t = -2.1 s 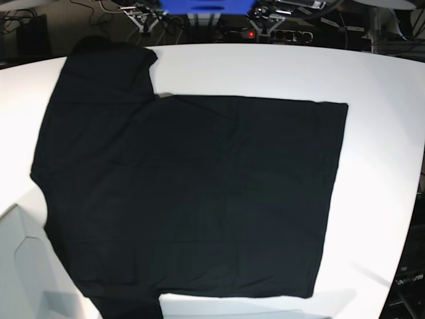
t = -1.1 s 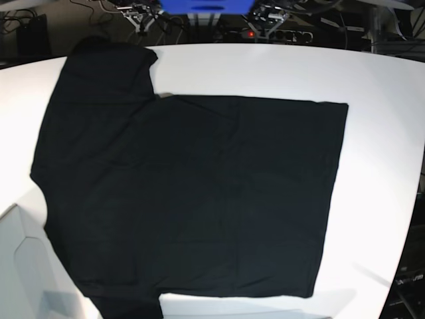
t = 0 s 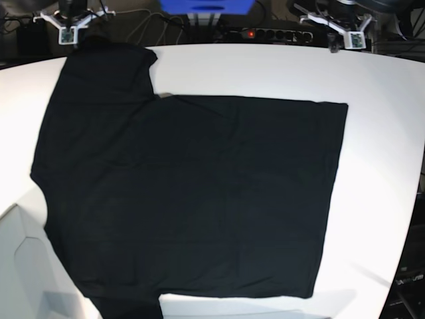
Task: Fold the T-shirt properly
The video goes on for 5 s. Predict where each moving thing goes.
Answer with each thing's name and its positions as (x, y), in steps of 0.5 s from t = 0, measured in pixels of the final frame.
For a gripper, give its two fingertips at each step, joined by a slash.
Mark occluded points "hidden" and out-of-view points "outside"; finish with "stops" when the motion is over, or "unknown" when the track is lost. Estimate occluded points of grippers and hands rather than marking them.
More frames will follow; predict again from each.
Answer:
black T-shirt: (179, 186) (179, 186) (179, 186) (180, 185) (182, 182) (183, 180) stops
robot's left gripper: (334, 49)/(334, 49) (360, 92)/(337, 94) (354, 107)/(334, 112) (336, 112)/(334, 112) (344, 100)/(343, 101) (345, 98)/(344, 98) (345, 97)/(343, 97) (345, 94)/(343, 94) (346, 100)/(345, 100) (347, 105)/(346, 106) (347, 104)/(346, 105)
robot's right gripper: (80, 47)/(78, 47) (87, 84)/(70, 84) (86, 87)/(69, 87) (86, 88)/(69, 87) (70, 84)/(54, 82) (69, 78)/(51, 77) (83, 79)/(65, 81) (84, 78)/(82, 78) (61, 86)/(60, 87) (62, 83)/(61, 84) (67, 82)/(51, 85)

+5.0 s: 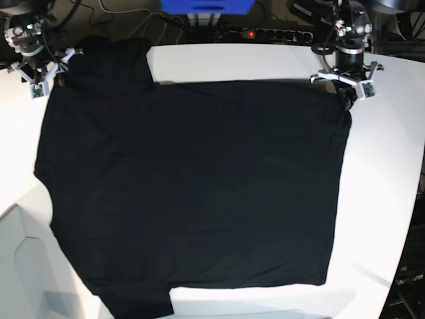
black T-shirt: (184, 178) (184, 178) (184, 180) (185, 187) (187, 197) (188, 210) (189, 218) stops
robot's left gripper: (347, 104)/(346, 105) (347, 104)/(346, 104) (347, 104)/(346, 105) (362, 111)/(360, 111) (362, 135)/(360, 136) (359, 169)/(358, 169) (355, 177)/(354, 177) (353, 185)/(352, 186) (344, 194)/(343, 195) (352, 193)/(336, 201) (357, 163)/(341, 172)
robot's right gripper: (67, 82)/(51, 85) (72, 77)/(57, 79) (61, 76)/(59, 76) (47, 104)/(46, 105) (54, 145)/(52, 146) (55, 180)/(53, 180) (60, 207)/(58, 207) (65, 219)/(64, 219) (67, 220)/(66, 221) (78, 222)/(68, 224) (69, 207)/(52, 210)

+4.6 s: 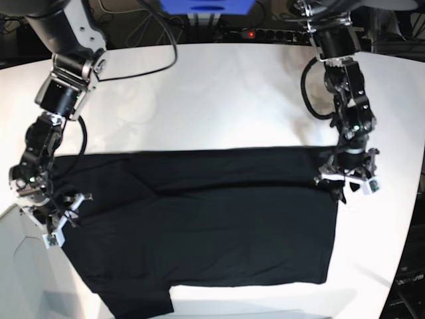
black T-shirt: (190, 221) (190, 221) (190, 221) (190, 221) (188, 220) (186, 218) (185, 239) (184, 241) (184, 230) (184, 221) (182, 218)
robot's left gripper: (354, 191)/(338, 200) (357, 160)/(343, 169) (355, 154)/(341, 164) (342, 159)/(341, 160) (342, 157)/(341, 158) (353, 169)/(352, 169) (362, 207)/(360, 207) (359, 197)/(358, 198) (365, 204)/(364, 204) (356, 166)/(354, 166) (364, 183)/(362, 183)
robot's right gripper: (79, 222)/(65, 224) (68, 201)/(52, 203) (50, 193)/(34, 194) (47, 179)/(33, 179) (51, 165)/(41, 165) (32, 173)/(30, 173) (27, 229)/(24, 230) (27, 229)/(24, 229) (29, 225)/(26, 225) (34, 184)/(31, 184) (23, 211)/(20, 211)

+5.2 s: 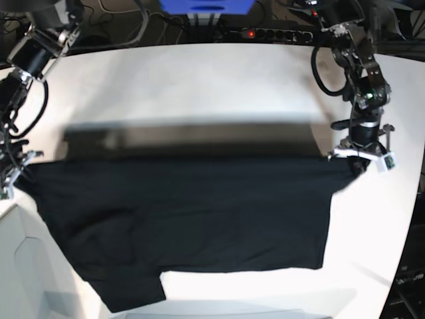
black T-shirt: (181, 218) (179, 188) (178, 159) (178, 153) (179, 148) (179, 144) (179, 144) (179, 144) (179, 144) (179, 144) (180, 140)
robot's left gripper: (362, 175)/(361, 176) (350, 132)/(349, 133) (344, 87)/(343, 87) (356, 81)/(354, 81) (364, 72)/(347, 78) (380, 114)/(352, 125) (380, 174)/(355, 189) (360, 199)/(337, 214) (340, 208)/(316, 220) (337, 208)/(313, 220) (322, 212)/(321, 212)
robot's right gripper: (20, 181)/(17, 181) (24, 138)/(21, 138) (33, 98)/(30, 99) (33, 82)/(31, 83) (29, 83)/(15, 85) (36, 152)/(21, 154) (88, 229)/(75, 230) (72, 231)/(56, 228) (75, 215)/(60, 212) (71, 211)/(68, 211) (70, 211)/(69, 211)

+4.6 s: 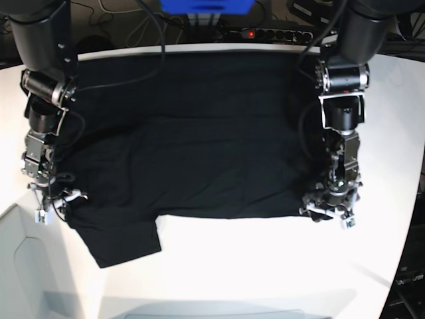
black T-shirt: (179, 144) (181, 139) (182, 134) (182, 127) (181, 116) (179, 106) (179, 104) (179, 104) (179, 104) (179, 103) (182, 100)
robot's left gripper: (335, 208)/(315, 217) (320, 211)/(319, 211) (336, 203)/(335, 204) (348, 168)/(347, 168) (347, 130)/(346, 131) (346, 114)/(345, 114) (344, 111)/(343, 112) (343, 115)/(342, 115) (343, 110)/(342, 110) stops
robot's right gripper: (71, 211)/(69, 211) (69, 213)/(68, 213) (57, 215)/(55, 215) (53, 186)/(51, 186) (44, 158)/(43, 158) (50, 135)/(48, 135) (54, 130)/(44, 132) (42, 160)/(23, 163) (87, 178)/(69, 182) (83, 175)/(82, 175) (59, 168)/(58, 168)

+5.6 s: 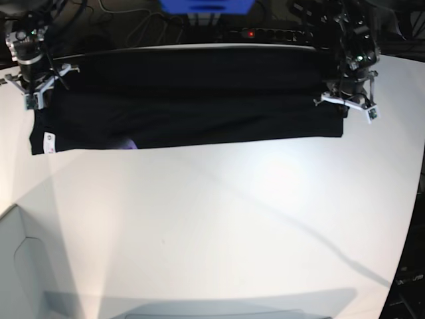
robot's left gripper: (343, 111)/(342, 111) (343, 111)/(343, 111) (343, 110)/(342, 110) (342, 109)/(341, 109) (352, 102)/(338, 108) (352, 88)/(337, 95) (370, 74)/(354, 80) (380, 78)/(366, 85) (337, 89)/(323, 96) (362, 79)/(349, 86) (359, 87)/(346, 94)
robot's right gripper: (49, 106)/(48, 107) (46, 93)/(45, 93) (57, 87)/(44, 88) (43, 100)/(24, 100) (75, 99)/(58, 99) (75, 102)/(58, 102) (75, 102)/(58, 102) (75, 102)/(58, 102) (75, 104)/(58, 104) (76, 105)/(60, 105) (79, 107)/(62, 107)

